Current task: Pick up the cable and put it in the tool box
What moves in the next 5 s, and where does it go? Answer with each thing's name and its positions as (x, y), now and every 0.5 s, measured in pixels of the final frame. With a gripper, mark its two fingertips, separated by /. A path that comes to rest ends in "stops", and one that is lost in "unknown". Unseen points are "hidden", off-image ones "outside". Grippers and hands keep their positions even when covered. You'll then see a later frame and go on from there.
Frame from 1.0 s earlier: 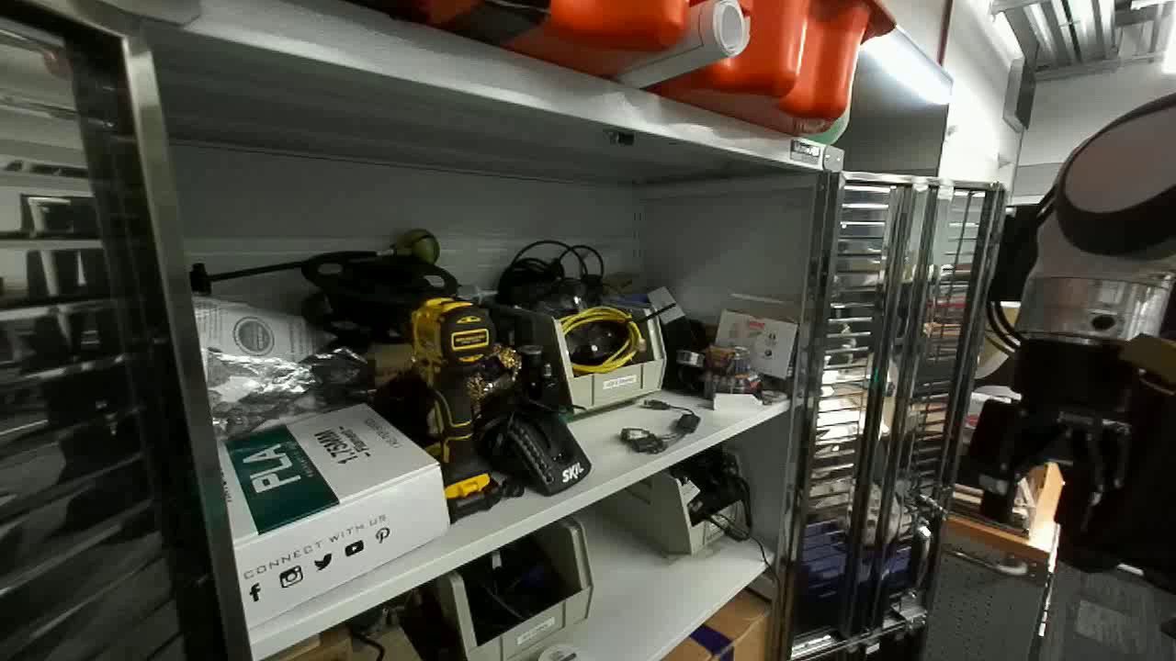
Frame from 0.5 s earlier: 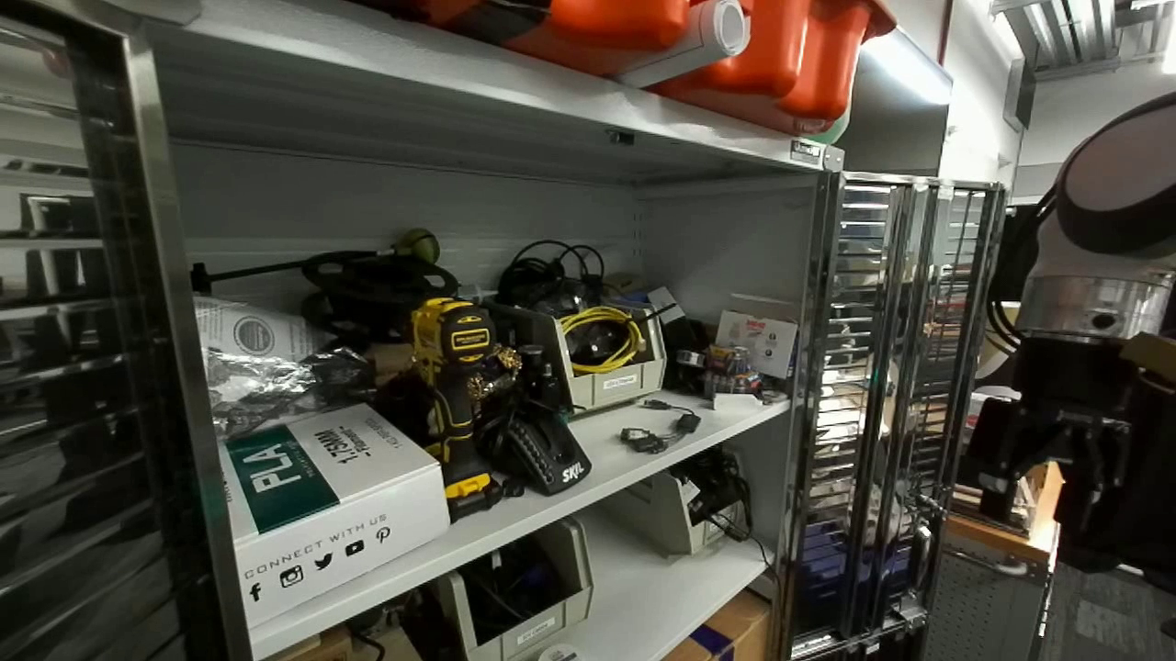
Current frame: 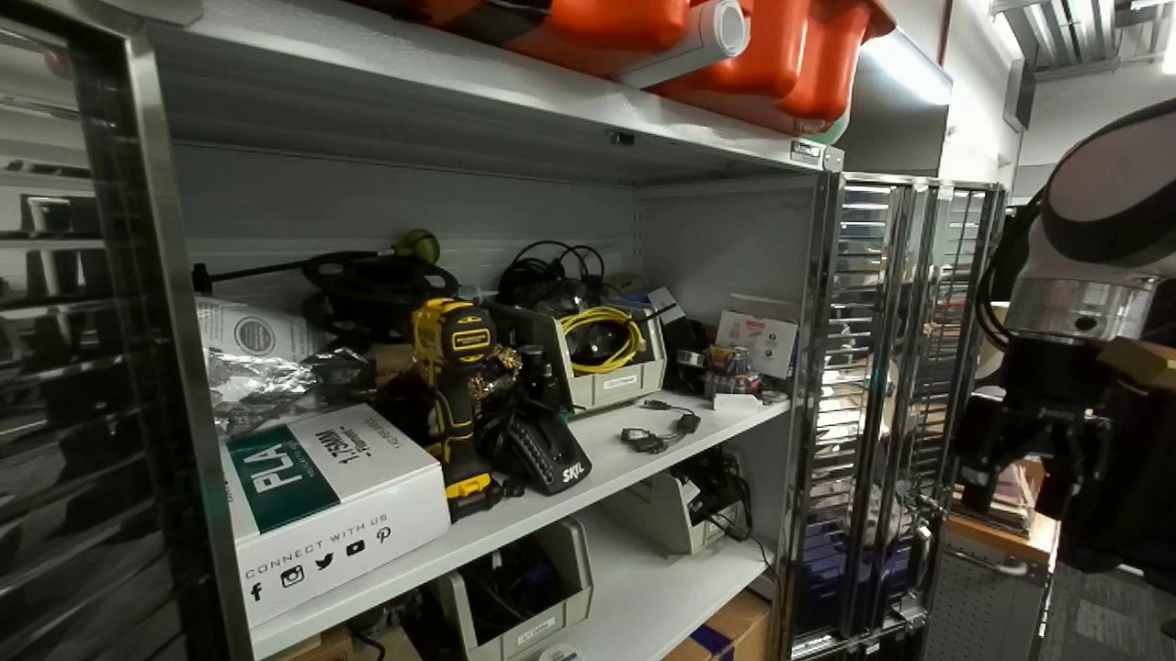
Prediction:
black bundled cable: (660, 430) (660, 430) (660, 430) (660, 430) (660, 430) (660, 430) (660, 430) (667, 434) (686, 441) (701, 452) (693, 431)
gripper: (1048, 517)/(980, 512) (933, 458)/(873, 452) (817, 439)/(763, 430) (746, 417)/(695, 408) (729, 411)/(679, 405) (716, 415)/(665, 409) (709, 425)/(659, 421) (702, 425)/(672, 425) (710, 425)/(692, 427) (718, 423)/(699, 426) (699, 385)/(682, 388)

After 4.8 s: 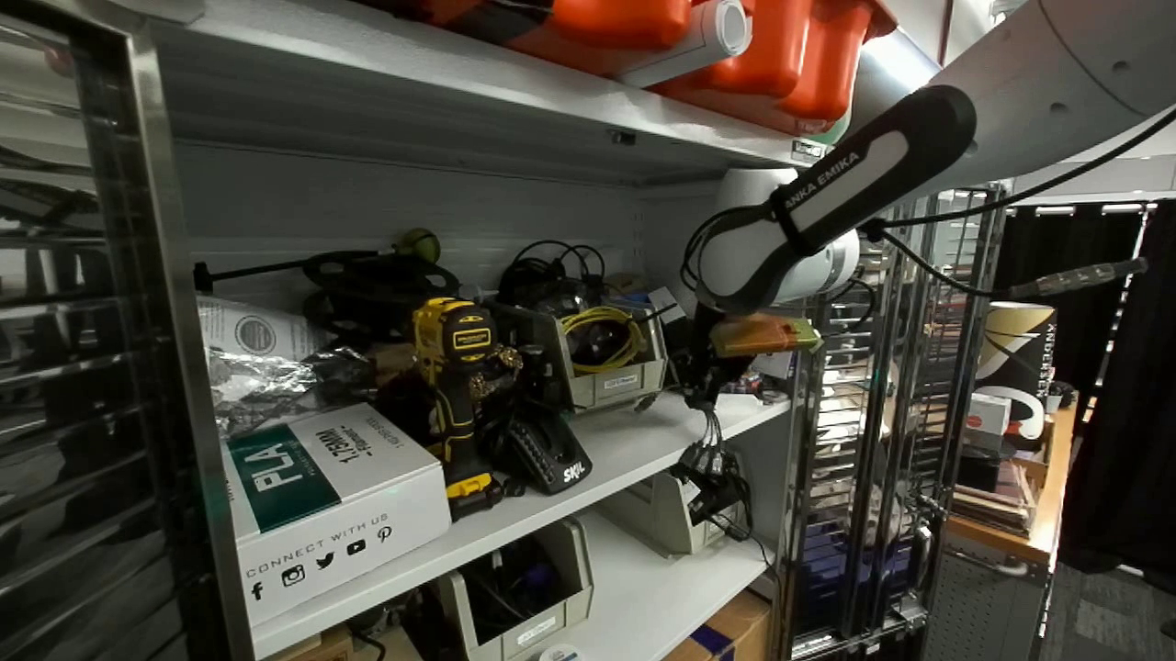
black bundled cable: (704, 452) (678, 401) (649, 358) (632, 335) (623, 323) (608, 320) (598, 326) stops
gripper: (709, 403)/(692, 406) (684, 362)/(667, 365) (664, 318)/(647, 317) (636, 294)/(619, 290) (645, 285)/(629, 281) (629, 296)/(613, 292) (613, 306)/(588, 300) (611, 298)/(568, 284) (639, 333)/(592, 321) (702, 356)/(649, 344) (817, 366)/(753, 353)

